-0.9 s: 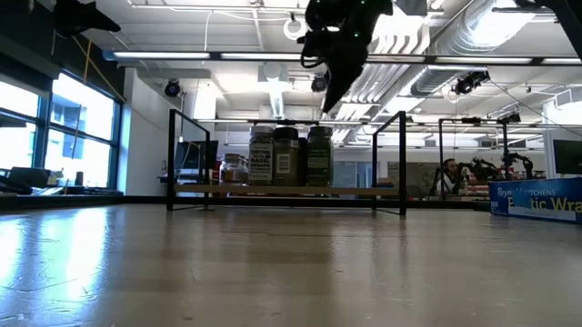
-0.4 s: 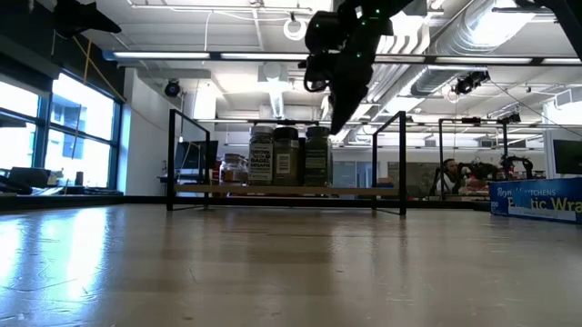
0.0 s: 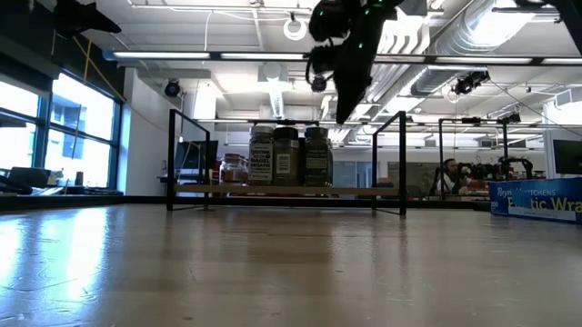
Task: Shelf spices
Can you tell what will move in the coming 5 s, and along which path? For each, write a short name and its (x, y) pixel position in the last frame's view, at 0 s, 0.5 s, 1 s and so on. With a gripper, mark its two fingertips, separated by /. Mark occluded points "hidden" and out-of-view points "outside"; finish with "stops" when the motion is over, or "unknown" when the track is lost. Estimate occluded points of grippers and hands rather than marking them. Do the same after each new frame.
robot's left gripper: (122, 32)/outside (136, 24)/outside (138, 31)/(148, 7) (138, 31)/(150, 6) (137, 26)/outside (94, 19)/outside (152, 67)/(145, 48) (155, 102)/(147, 83) (159, 93)/(152, 80) stops
robot's right gripper: (338, 124)/(338, 125) (398, 48)/(398, 50) (433, 30)/(433, 32) (458, 20)/(458, 20) (475, 55)/(475, 55) (467, 87)/(467, 87) (467, 89)/(467, 89) (467, 89)/(467, 89) (467, 89)/(467, 89) (467, 89)/(467, 89) (481, 62)/(481, 62)

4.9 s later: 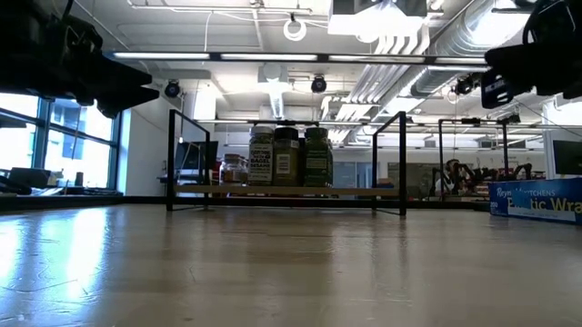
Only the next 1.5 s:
robot's right gripper: (489, 55)/(489, 55) (473, 73)/(473, 73) stops

